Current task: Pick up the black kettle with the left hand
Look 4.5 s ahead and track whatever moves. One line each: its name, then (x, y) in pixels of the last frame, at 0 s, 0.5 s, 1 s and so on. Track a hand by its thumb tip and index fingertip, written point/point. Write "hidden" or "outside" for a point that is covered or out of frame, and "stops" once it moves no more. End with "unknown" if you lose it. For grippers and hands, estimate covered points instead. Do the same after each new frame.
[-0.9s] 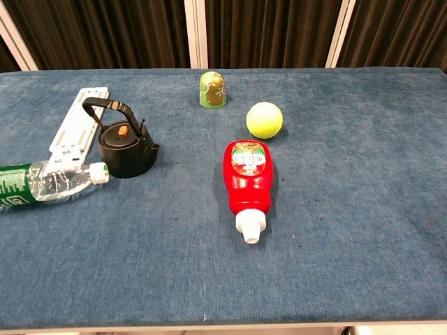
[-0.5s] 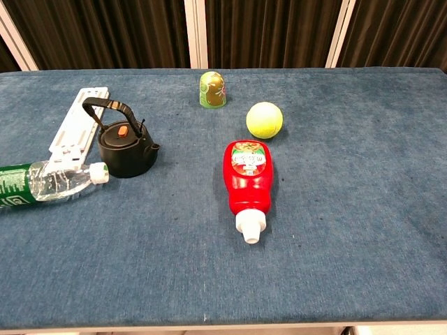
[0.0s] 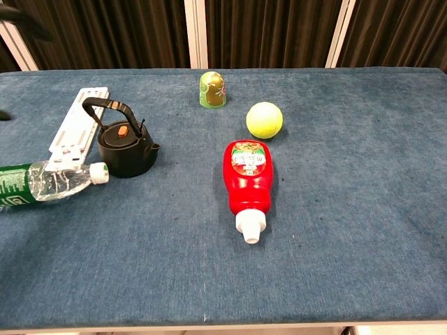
black kettle: (125, 143) (125, 143) (125, 143) (125, 144) (126, 146) (122, 145) (112, 133) (100, 125) (82, 122) (71, 112)
left robot hand: (10, 117)/(50, 38) (106, 138)/(135, 87) (109, 150)/(129, 109) (113, 160)/(125, 123) (122, 168)/(121, 129) (148, 122)/(120, 113) (145, 107)/(114, 99) (131, 88)/(105, 87) (111, 94)/(95, 86) (103, 89)/(88, 80)

